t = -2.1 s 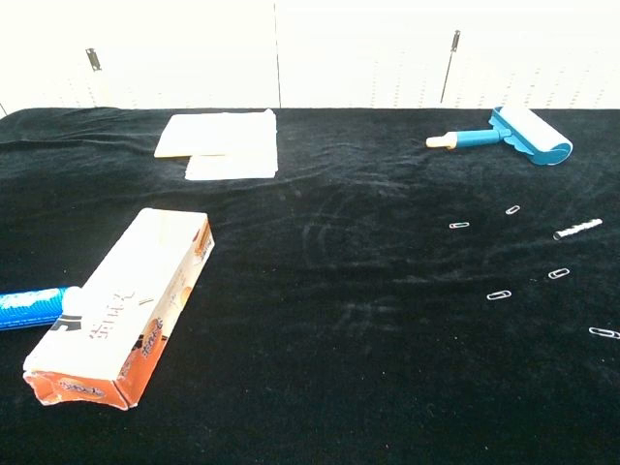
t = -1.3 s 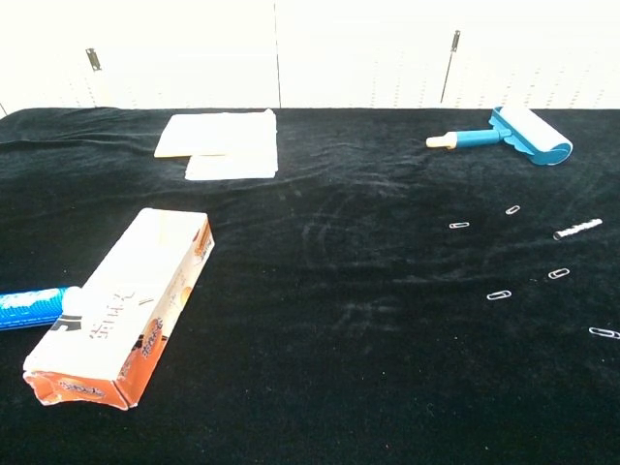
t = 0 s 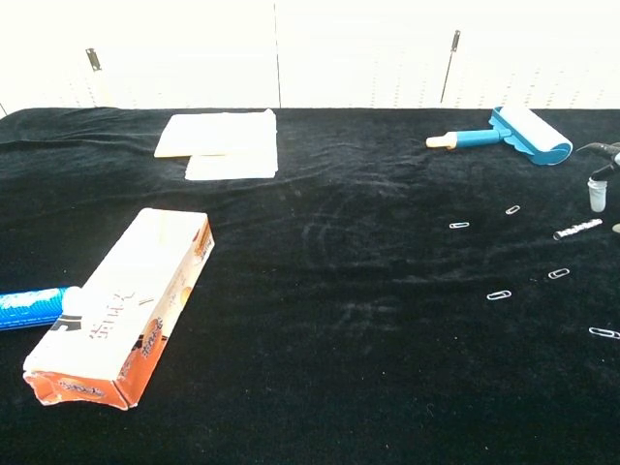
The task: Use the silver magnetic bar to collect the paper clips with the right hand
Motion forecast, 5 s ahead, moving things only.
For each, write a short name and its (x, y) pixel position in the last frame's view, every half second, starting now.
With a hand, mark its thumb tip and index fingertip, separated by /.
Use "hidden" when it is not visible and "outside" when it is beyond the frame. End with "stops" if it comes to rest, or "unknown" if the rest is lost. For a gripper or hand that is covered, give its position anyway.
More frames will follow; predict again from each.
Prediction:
silver magnetic bar: (577, 230) (577, 230) (577, 230) (579, 228) (578, 221) (577, 207) (569, 191) (550, 194) (546, 203) (533, 191) (512, 205)
silver paper clip: (512, 209) (512, 209) (512, 209) (512, 209) (512, 209) (512, 209) (512, 209) (513, 209) (514, 207) (501, 196) (480, 213)
right robot hand: (614, 229)/(598, 209) (604, 231)/(589, 214) (597, 232)/(586, 219) (594, 232)/(589, 222) (593, 230)/(591, 220) (592, 215)/(591, 204) (584, 198)/(583, 188) (566, 199)/(564, 190) (562, 209)/(560, 200) (549, 196)/(547, 186) (529, 209)/(526, 199)

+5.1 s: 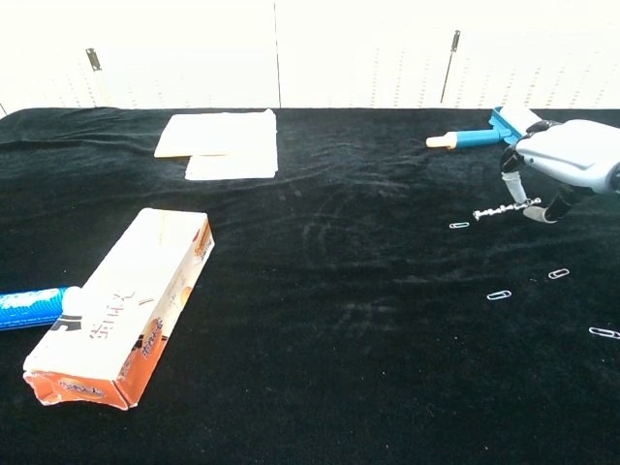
silver magnetic bar: (508, 207) (487, 214) (517, 213) (580, 215) (592, 257) (588, 260) (564, 257) (535, 267) (528, 280) (536, 265) (538, 230)
silver paper clip: (476, 216) (457, 222) (483, 220) (540, 221) (554, 262) (550, 265) (525, 265) (494, 276) (489, 289) (495, 273) (497, 236)
silver paper clip: (459, 225) (456, 217) (483, 214) (541, 215) (553, 258) (550, 261) (525, 260) (494, 272) (488, 285) (495, 269) (497, 232)
silver paper clip: (559, 273) (559, 273) (559, 273) (559, 273) (559, 273) (555, 269) (529, 269) (500, 281) (494, 294) (501, 279) (503, 242)
silver paper clip: (499, 294) (499, 294) (499, 294) (499, 294) (499, 294) (499, 294) (499, 294) (499, 294) (502, 295) (509, 281) (509, 247)
right robot hand: (525, 212)/(522, 201) (504, 219)/(501, 208) (535, 217)/(532, 206) (601, 221)/(599, 208) (617, 262)/(614, 249) (614, 265)/(610, 253) (588, 263)/(585, 251) (556, 272)/(552, 260) (549, 283)/(545, 272) (557, 269)/(553, 258) (558, 235)/(555, 223)

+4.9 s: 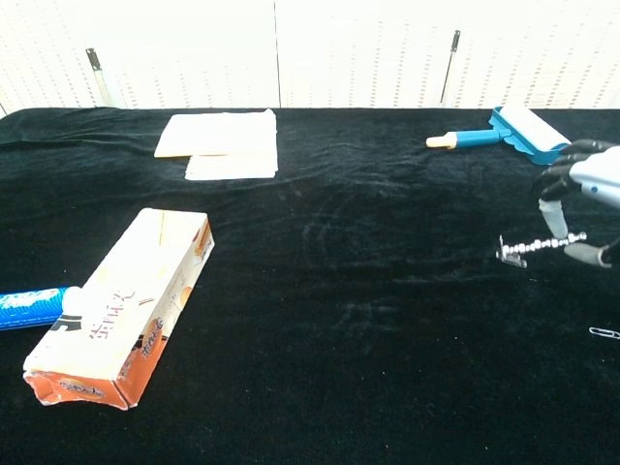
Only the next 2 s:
silver magnetic bar: (544, 244) (515, 207) (490, 198) (499, 194) (503, 218)
silver paper clip: (502, 251) (478, 213) (456, 204) (465, 199) (474, 219)
silver paper clip: (502, 246) (477, 209) (455, 200) (465, 195) (476, 217)
silver paper clip: (508, 257) (483, 219) (460, 210) (469, 204) (477, 224)
silver paper clip: (514, 262) (489, 223) (465, 214) (471, 208) (472, 228)
right robot hand: (566, 249)/(562, 236) (532, 212)/(530, 201) (507, 203)/(505, 193) (519, 195)/(505, 167) (529, 207)/(480, 128)

